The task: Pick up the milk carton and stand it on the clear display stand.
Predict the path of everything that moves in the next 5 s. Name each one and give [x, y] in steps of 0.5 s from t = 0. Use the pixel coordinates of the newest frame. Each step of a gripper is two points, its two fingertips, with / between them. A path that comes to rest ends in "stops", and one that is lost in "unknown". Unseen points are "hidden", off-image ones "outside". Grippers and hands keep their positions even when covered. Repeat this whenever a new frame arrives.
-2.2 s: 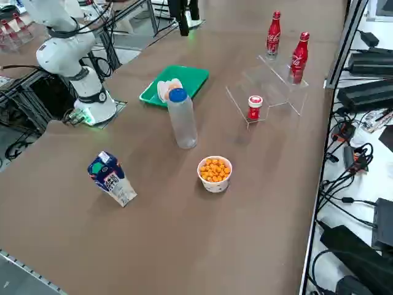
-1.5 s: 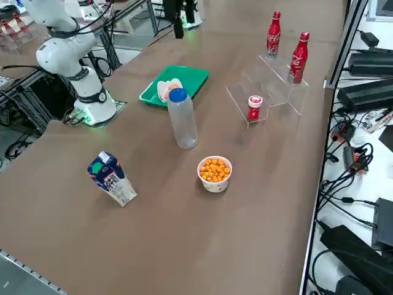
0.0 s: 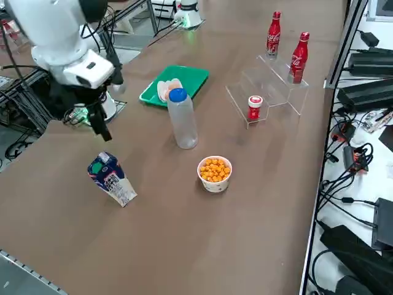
blue and white milk carton: [112, 179] [112, 179] [112, 179] [112, 179] [112, 179] [112, 179] [126, 156] [144, 126] [163, 95] [202, 70] [235, 52]
gripper: [108, 139]/[104, 118] [103, 160]/[95, 141] [106, 165]/[94, 149] [110, 170]/[97, 154] [113, 174]/[100, 159] [112, 174]/[104, 165] [113, 172]/[106, 164] [128, 138]/[121, 129] [163, 81]/[159, 73] [206, 36]/[203, 31] [241, 35]/[238, 31]

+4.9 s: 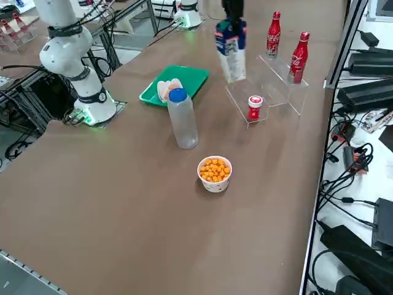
blue and white milk carton: [232, 51] [244, 55] [256, 58] [261, 61] [263, 65] [265, 65] stops
gripper: [235, 34]/[231, 29] [254, 37]/[250, 32] [261, 43]/[258, 38] [262, 49]/[259, 44] [268, 52]/[264, 47] [271, 53]/[267, 48] [274, 54]/[267, 44] [283, 45]/[275, 36] [281, 38]/[276, 29] [254, 33]/[255, 22] [224, 39]/[230, 26]

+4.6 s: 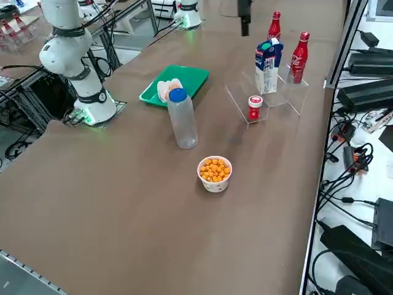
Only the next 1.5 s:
gripper: [246, 34]/[249, 23] [214, 41]/[221, 27] [186, 45]/[197, 31] [173, 42]/[184, 28]

